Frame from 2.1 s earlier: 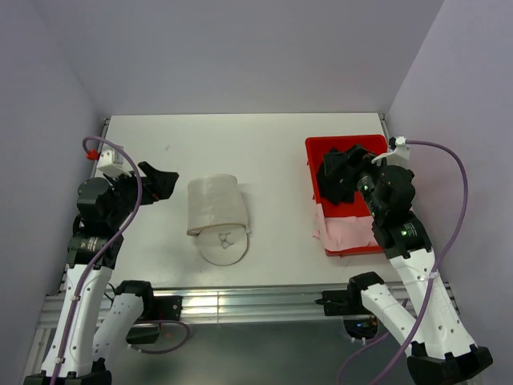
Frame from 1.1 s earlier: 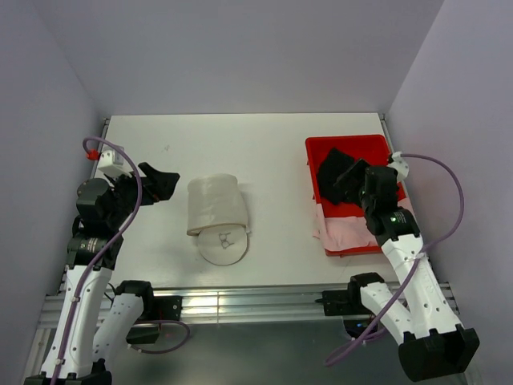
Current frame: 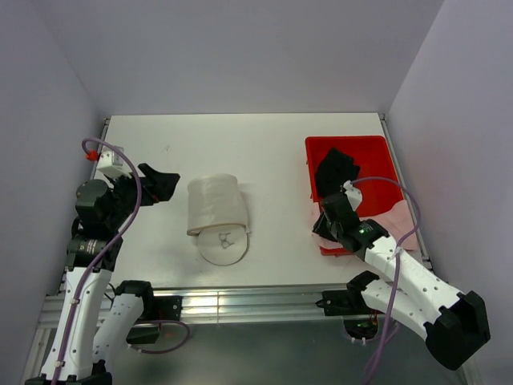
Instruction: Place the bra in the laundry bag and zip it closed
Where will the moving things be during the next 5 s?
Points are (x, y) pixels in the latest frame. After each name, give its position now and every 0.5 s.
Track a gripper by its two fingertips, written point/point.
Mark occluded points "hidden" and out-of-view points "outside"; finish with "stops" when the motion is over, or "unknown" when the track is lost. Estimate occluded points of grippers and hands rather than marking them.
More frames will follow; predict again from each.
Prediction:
pink bra: (366, 228) (365, 228) (366, 222) (362, 205) (342, 199) (321, 193) (310, 200) (299, 208) (285, 216) (264, 223) (264, 227)
white mesh laundry bag: (218, 217) (218, 217) (218, 217) (218, 217) (218, 217) (218, 217) (217, 211) (216, 203) (210, 192) stops
robot's left gripper: (153, 177)/(177, 174) (154, 177)/(178, 174) (162, 183)/(186, 178) (174, 179)/(199, 174) (177, 181)/(202, 179) (184, 184)/(208, 184) (185, 179)/(210, 182) (185, 174)/(208, 174) (159, 170)/(182, 166) (155, 165)/(178, 160) (154, 154)/(179, 147)
robot's right gripper: (315, 226)/(323, 229) (322, 224)/(322, 224) (329, 220)/(329, 220) (343, 185)/(343, 185) (334, 161)/(334, 161) (310, 150)/(310, 150) (286, 155)/(286, 155) (256, 174)/(256, 174) (235, 193)/(235, 193) (210, 196)/(210, 196) (244, 215)/(244, 215)

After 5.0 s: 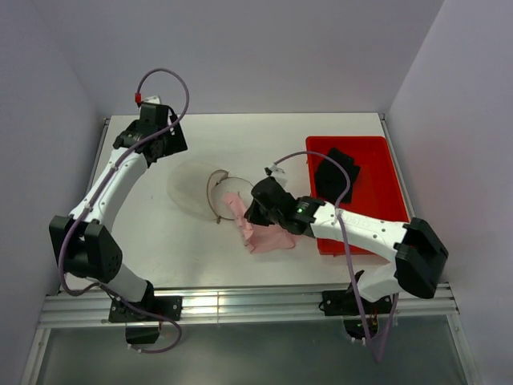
pink bra: (265, 227) (268, 225) (272, 222) (274, 221) (275, 221) (275, 221) (275, 221) (275, 220) (275, 218) (270, 199) (266, 192)
robot's left gripper: (155, 153)/(180, 146) (191, 172)/(217, 170) (217, 189)/(238, 189) (231, 206)/(252, 208) (233, 231)/(256, 227) (243, 232)/(262, 221) (247, 233)/(262, 221) (257, 228)/(264, 221) (262, 221)/(262, 221) (257, 204)/(257, 204) (248, 199)/(249, 199)
robot's right gripper: (246, 215)/(246, 215) (270, 219)/(272, 219) (274, 214)/(293, 221) (280, 227)/(300, 235) (280, 225)/(299, 234) (281, 224)/(300, 233) (283, 225)/(302, 234) (283, 226)/(303, 235) (283, 226)/(303, 235) (284, 220)/(304, 231) (275, 208)/(290, 221)

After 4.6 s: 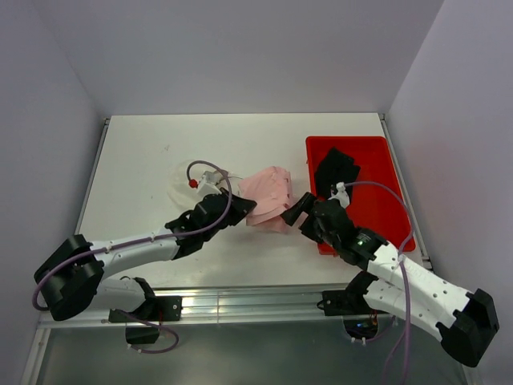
pink bra: (268, 197) (266, 191) (265, 186) (266, 189) (264, 189) (264, 195) (264, 202) (262, 203) (264, 204) (269, 207) (273, 209)
robot's left gripper: (254, 202)/(254, 202) (251, 196)/(251, 196) (252, 191)/(252, 191) (254, 195)/(254, 194) (247, 192)/(247, 191) (246, 194)/(246, 194) (250, 203)/(250, 203) (248, 202)/(248, 202) (250, 203)/(250, 203) (256, 204)/(256, 204) (259, 209)/(260, 209)
robot's right gripper: (283, 214)/(302, 227) (273, 206)/(287, 219) (267, 207)/(277, 223) (268, 204)/(274, 220) (276, 207)/(286, 222) (282, 199)/(298, 213) (275, 203)/(289, 216) (284, 203)/(295, 216) (273, 202)/(286, 214) (270, 203)/(282, 216) (264, 203)/(272, 215)

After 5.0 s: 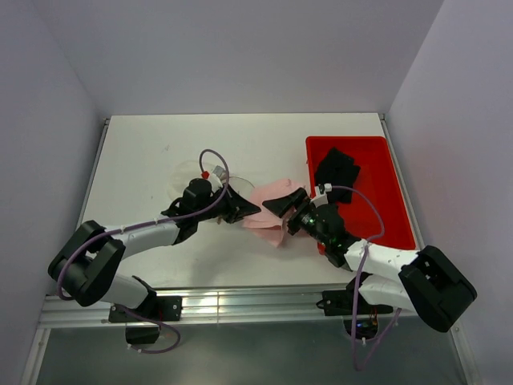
pink bra: (273, 209) (269, 206) (273, 209) (273, 203) (270, 200) (269, 196) (269, 194) (270, 194) (269, 194) (268, 192) (255, 192)
robot's left gripper: (259, 210)/(259, 209) (254, 210)/(254, 209) (257, 210)/(257, 210) (241, 201)/(251, 198) (217, 185)/(230, 184) (213, 189)/(231, 189) (221, 187)/(239, 188) (231, 188)/(248, 191) (196, 186)/(210, 186) (197, 185)/(209, 185) (205, 187)/(205, 187)
robot's right gripper: (264, 202)/(272, 215) (271, 210)/(272, 211) (270, 213)/(272, 216) (273, 211)/(273, 211) (275, 204)/(275, 204) (276, 202)/(276, 202) (273, 199)/(273, 199) (273, 199)/(273, 199) (273, 200)/(273, 200) (272, 198)/(273, 198) (264, 200)/(264, 200)

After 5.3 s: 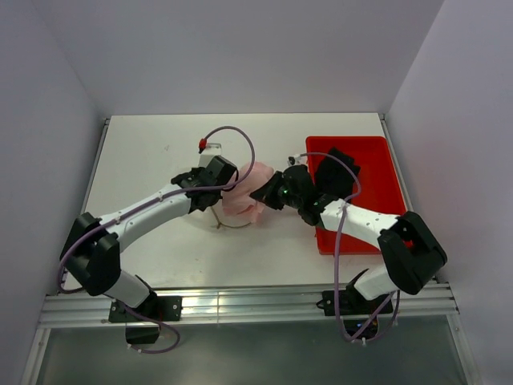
pink bra: (248, 192) (232, 213) (221, 220) (215, 224) (215, 227) (211, 230) (211, 232) (212, 229) (212, 225) (220, 212) (231, 205)
white mesh laundry bag: (212, 197) (210, 202) (205, 206) (201, 209) (200, 211) (200, 212) (200, 213) (200, 214) (200, 214) (204, 203) (217, 196)
robot's left gripper: (206, 189)/(206, 189) (214, 198)/(214, 198) (218, 200)/(218, 200) (211, 202)/(211, 202) (209, 197)/(209, 197) (211, 197)/(211, 197) (208, 195)/(208, 195) (212, 197)/(212, 197) (207, 213)/(207, 213) (210, 222)/(210, 222) (206, 220)/(206, 220)
robot's right gripper: (252, 196)/(252, 196) (233, 212)/(233, 212) (223, 215)/(223, 215) (215, 218)/(215, 218) (219, 226)/(219, 226) (214, 229)/(215, 229) (215, 231)/(215, 231) (208, 227)/(208, 227) (209, 216)/(209, 216) (212, 207)/(212, 207) (232, 196)/(232, 196)

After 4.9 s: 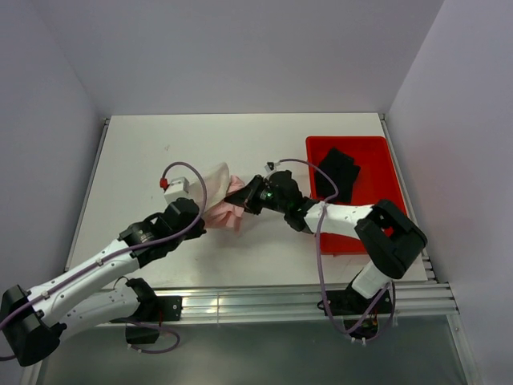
pink bra: (225, 206) (248, 200) (261, 192) (256, 196) (258, 221) (262, 228) (264, 227) (265, 225) (267, 222) (272, 216) (273, 210)
white mesh laundry bag: (212, 197) (233, 194) (245, 192) (248, 202) (254, 221) (259, 227) (261, 227) (262, 226) (263, 225) (266, 219) (266, 212)
robot's left gripper: (202, 222)/(202, 222) (234, 224)/(234, 224) (259, 224)/(259, 224) (245, 220)/(245, 220) (236, 241)/(236, 241) (241, 236)/(241, 236) (246, 234)/(246, 234) (247, 234)/(247, 234) (247, 234)/(247, 234) (239, 221)/(239, 221) (252, 197)/(252, 197)
robot's right gripper: (226, 199)/(226, 199) (250, 187)/(250, 187) (255, 186)/(255, 186) (262, 197)/(262, 197) (273, 214)/(275, 213) (257, 215)/(274, 212) (263, 204)/(283, 203) (290, 218)/(310, 220) (283, 221)/(289, 221) (297, 193)/(297, 193) (289, 197)/(289, 197)

